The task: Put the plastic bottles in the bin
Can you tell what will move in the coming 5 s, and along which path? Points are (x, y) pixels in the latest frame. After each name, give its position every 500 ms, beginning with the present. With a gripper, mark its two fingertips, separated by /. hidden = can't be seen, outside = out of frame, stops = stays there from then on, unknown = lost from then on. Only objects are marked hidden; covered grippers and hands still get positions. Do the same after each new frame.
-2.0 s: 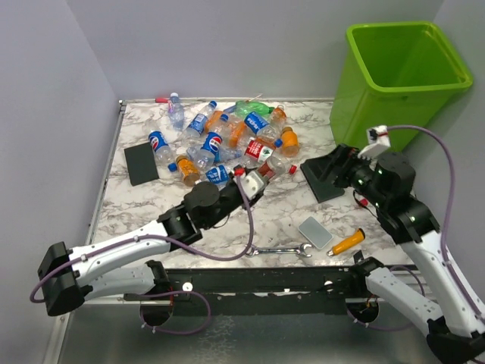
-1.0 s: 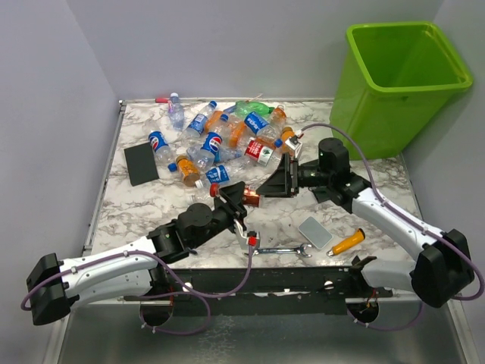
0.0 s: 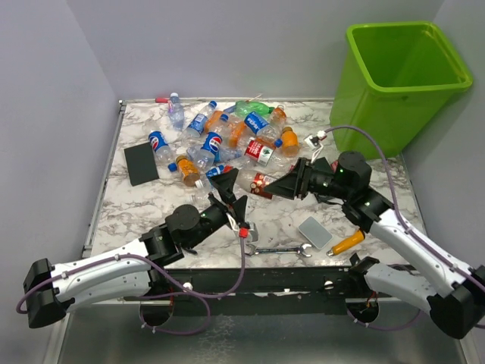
clear bottle with wide red cap: (252, 181) (286, 152) (286, 155) (286, 155) (268, 155) (264, 166) (264, 169) (274, 159) (306, 129) (396, 52) hidden
robot's left gripper: (237, 170)/(246, 195) (237, 161)/(263, 181) (278, 160)/(289, 170) (288, 157)/(292, 160) (262, 152)/(269, 156) (265, 170)/(271, 177) (265, 171)/(271, 179) (262, 171)/(272, 182) (215, 147)/(241, 165) (190, 164)/(218, 173) (181, 162)/(210, 168)
robot's right gripper: (266, 186)/(270, 185) (292, 167)/(301, 161) (292, 172)/(300, 165) (291, 175)/(299, 166) (296, 167)/(312, 151) (268, 154)/(285, 145) (256, 155)/(266, 150) (251, 151)/(257, 148) (301, 95)/(314, 92) (426, 5)/(441, 15) (413, 17)/(432, 34)

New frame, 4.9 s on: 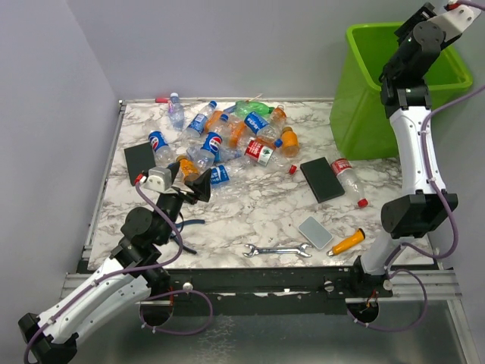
clear unlabelled bottle: (220, 194) (220, 194) (220, 194) (220, 194) (220, 194) (220, 194) (221, 191) (228, 175) (239, 180) (247, 189) (249, 193)
robot's left gripper: (181, 162)/(210, 168) (181, 162)/(210, 168) (183, 167)/(213, 169) (198, 196)/(219, 186) (207, 206)/(220, 187) (207, 203)/(217, 183) (209, 196)/(216, 185) (215, 171)/(227, 167) (242, 165)/(251, 179) (243, 178)/(251, 193) (244, 180)/(253, 195)
robot's right gripper: (419, 17)/(435, 31) (377, 8)/(401, 23) (273, 126)/(293, 123) (272, 184)/(289, 182) (265, 185)/(281, 183) (272, 183)/(288, 180) (275, 185)/(291, 182) (279, 176)/(295, 170) (277, 161)/(288, 150) (253, 164)/(266, 156) (247, 163)/(256, 159)

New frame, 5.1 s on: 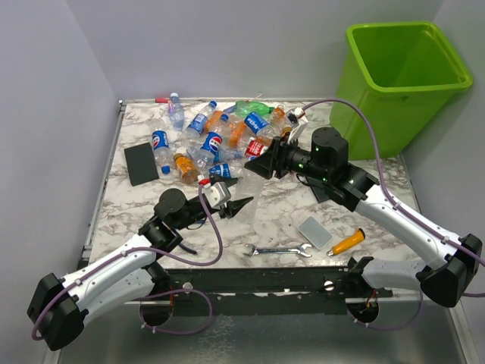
clear unlabelled bottle: (249, 193) (249, 196) (266, 181) (324, 124) hidden hidden hidden hidden hidden hidden hidden
robot's left gripper: (245, 181)/(253, 196) (244, 182)/(253, 198) (234, 170)/(253, 195) (196, 156)/(226, 167) (184, 156)/(215, 163) (184, 157)/(215, 163) (185, 157)/(217, 164) (187, 158)/(218, 164) (195, 154)/(225, 156) (198, 136)/(224, 140) (197, 148)/(219, 154)
robot's right gripper: (246, 163)/(254, 159) (245, 164)/(250, 162) (254, 162)/(260, 160) (330, 101)/(341, 99) (412, 17)/(425, 23) (433, 14)/(442, 22) (384, 42)/(404, 56) (368, 22)/(395, 33) (277, 162)/(294, 160) (285, 192)/(300, 189) (288, 197)/(303, 192)

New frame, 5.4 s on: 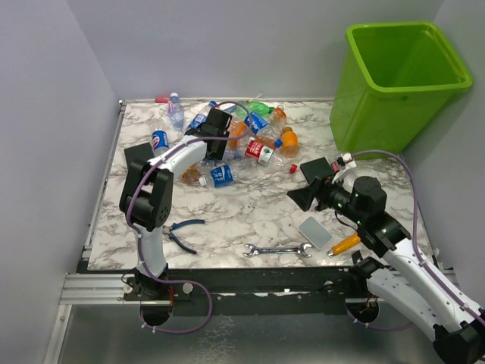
Pepsi bottle with blue cap: (211, 144) (224, 154) (237, 164) (245, 171) (244, 177) (249, 193) hidden hidden hidden hidden hidden
robot's left gripper: (202, 151)/(215, 155) (208, 138)/(221, 139) (238, 178)/(245, 187) (241, 180)/(248, 189) (236, 174)/(252, 194) (233, 171)/(250, 191) (206, 160)/(230, 175) (196, 159)/(222, 169) (186, 158)/(213, 165) (182, 159)/(210, 165) (181, 160)/(209, 165)
robot's right gripper: (289, 191)/(304, 187) (283, 186)/(297, 181) (263, 158)/(273, 150) (247, 144)/(259, 137) (247, 141)/(252, 138) (250, 158)/(254, 155) (320, 99)/(330, 95) (388, 12)/(403, 15) outside/(432, 3) (445, 24)/(453, 33) (417, 44)/(435, 61)

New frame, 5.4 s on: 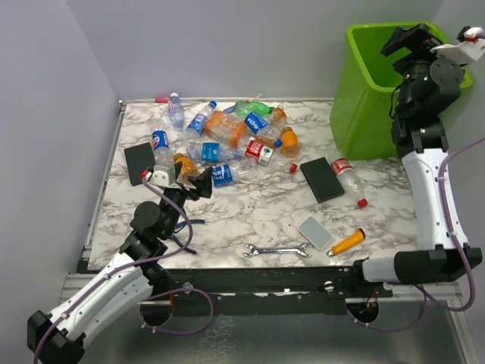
blue-label bottle with white cap: (230, 173) (230, 173) (230, 173) (230, 173) (230, 173) (230, 172) (230, 171) (230, 171) (229, 171) (229, 171) (238, 155)
robot's left gripper: (183, 162)/(211, 167) (187, 164)/(215, 167) (194, 164)/(221, 169) (195, 164)/(222, 169) (194, 163)/(222, 168) (196, 165)/(223, 169) (208, 183)/(230, 173) (222, 188)/(234, 168) (224, 178)/(232, 159) (227, 170)/(230, 162) (228, 154)/(236, 150)
robot's right gripper: (396, 27)/(424, 47) (277, 133)/(301, 129) (266, 174)/(287, 177) (247, 161)/(266, 166) (239, 161)/(255, 162) (246, 191)/(263, 191) (257, 185)/(276, 184) (269, 187)/(288, 186) (275, 189)/(294, 187) (277, 191)/(297, 189) (281, 182)/(302, 177)

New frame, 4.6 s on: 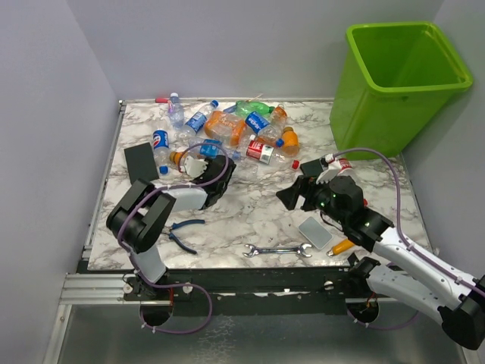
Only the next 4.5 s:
blue-label bottle with white cap: (229, 171) (241, 149) (245, 182) (247, 186) (246, 187) (246, 186) (246, 183) (262, 162) (297, 119) (326, 85)
robot's left gripper: (225, 172)/(228, 164) (234, 144)/(244, 146) (241, 177)/(248, 187) (245, 176)/(251, 187) (243, 174)/(255, 193) (245, 173)/(260, 197) (249, 178)/(259, 193) (249, 178)/(258, 192) (240, 168)/(258, 191) (192, 151)/(222, 159)
robot's right gripper: (278, 192)/(298, 190) (281, 175)/(302, 168) (261, 164)/(278, 155) (246, 163)/(258, 157) (253, 159)/(253, 159) (251, 156)/(253, 155) (253, 157)/(258, 154) (246, 155)/(255, 150) (257, 151)/(262, 149) (372, 32)/(385, 35)

